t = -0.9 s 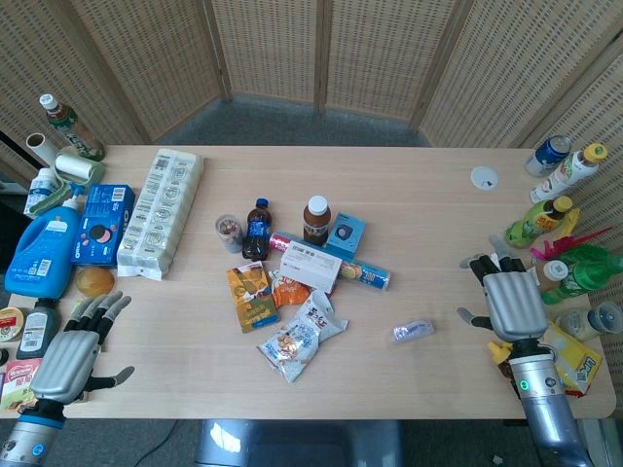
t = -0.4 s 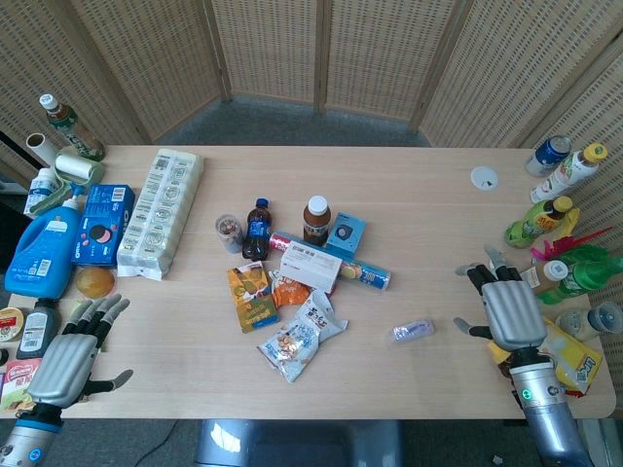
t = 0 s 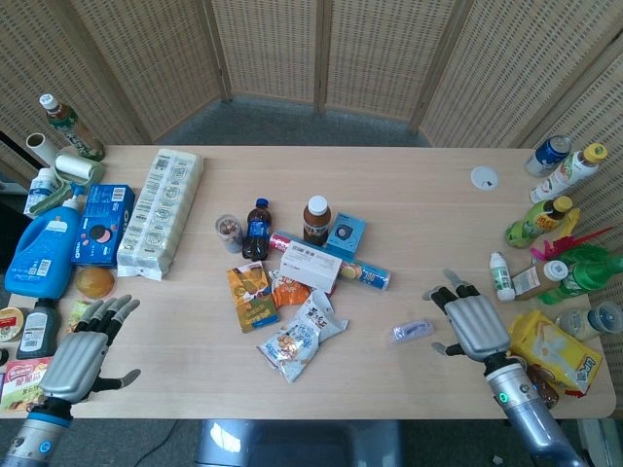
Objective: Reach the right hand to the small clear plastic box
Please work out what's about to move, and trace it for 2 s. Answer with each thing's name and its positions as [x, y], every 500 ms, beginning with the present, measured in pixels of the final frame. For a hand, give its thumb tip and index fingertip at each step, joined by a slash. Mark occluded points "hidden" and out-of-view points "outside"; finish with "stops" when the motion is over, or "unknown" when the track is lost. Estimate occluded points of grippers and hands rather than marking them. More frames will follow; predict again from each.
right robot hand: [432, 344]/[423, 298] [402, 351]/[388, 307] [400, 351]/[387, 310] [401, 346]/[395, 316] [401, 339]/[400, 318]

